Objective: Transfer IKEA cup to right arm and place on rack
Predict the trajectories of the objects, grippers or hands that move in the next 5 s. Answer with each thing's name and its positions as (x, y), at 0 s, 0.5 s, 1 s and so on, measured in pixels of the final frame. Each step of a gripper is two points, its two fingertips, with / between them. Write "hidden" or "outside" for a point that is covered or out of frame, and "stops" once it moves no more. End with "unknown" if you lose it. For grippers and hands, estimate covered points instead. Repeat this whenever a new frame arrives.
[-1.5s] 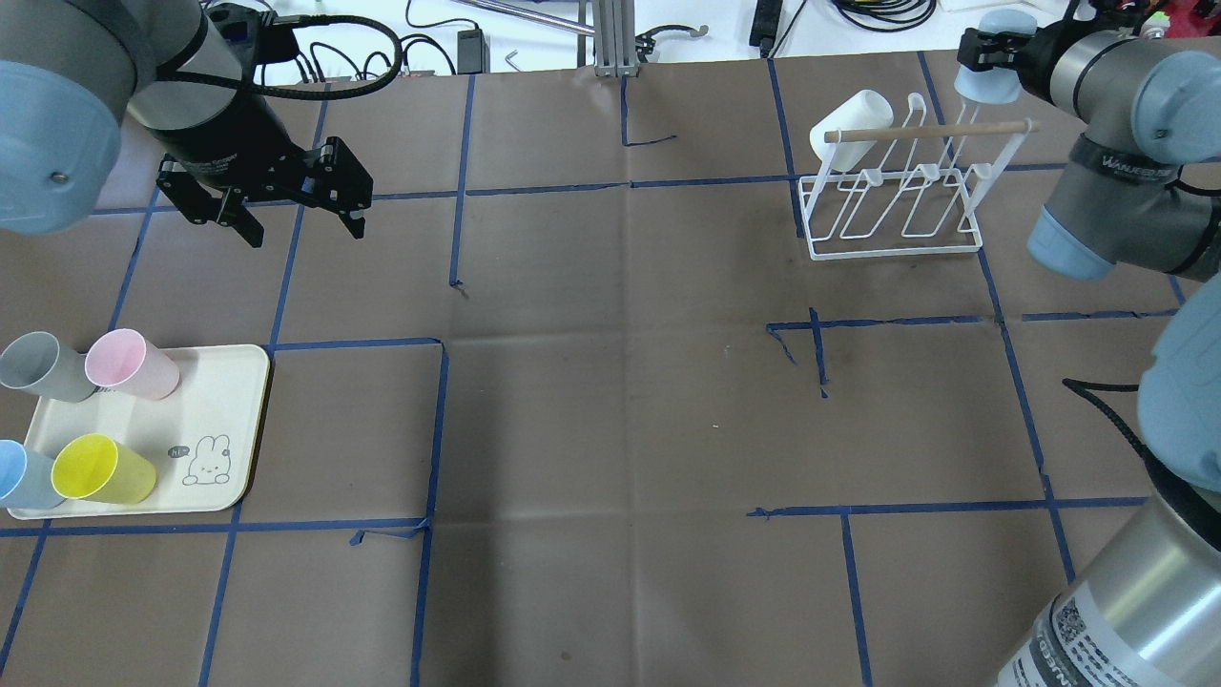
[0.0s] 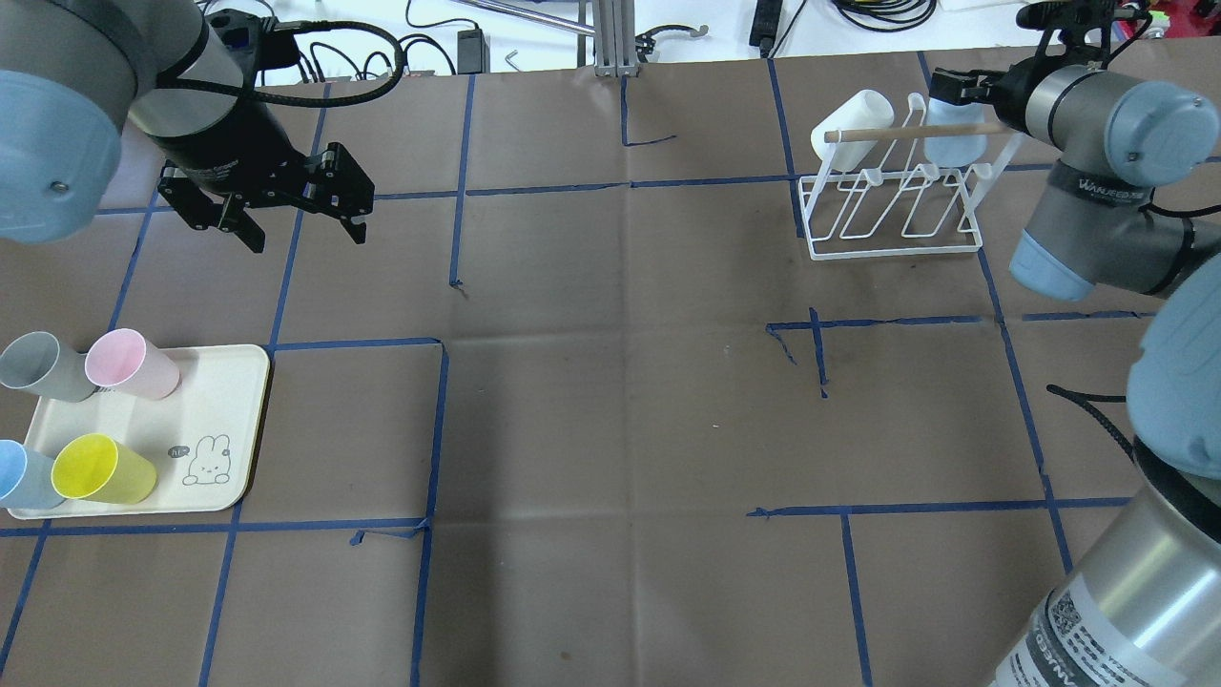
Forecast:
robot's right gripper: (941, 74)/(1009, 73) (962, 27)/(1038, 22) outside (907, 41)/(986, 40) (857, 81)/(937, 81) (841, 134)/(930, 132) (846, 137)/(947, 134) (839, 151)/(944, 142) (848, 207)/(955, 198) (847, 228)/(953, 220) (845, 242)/(951, 234)

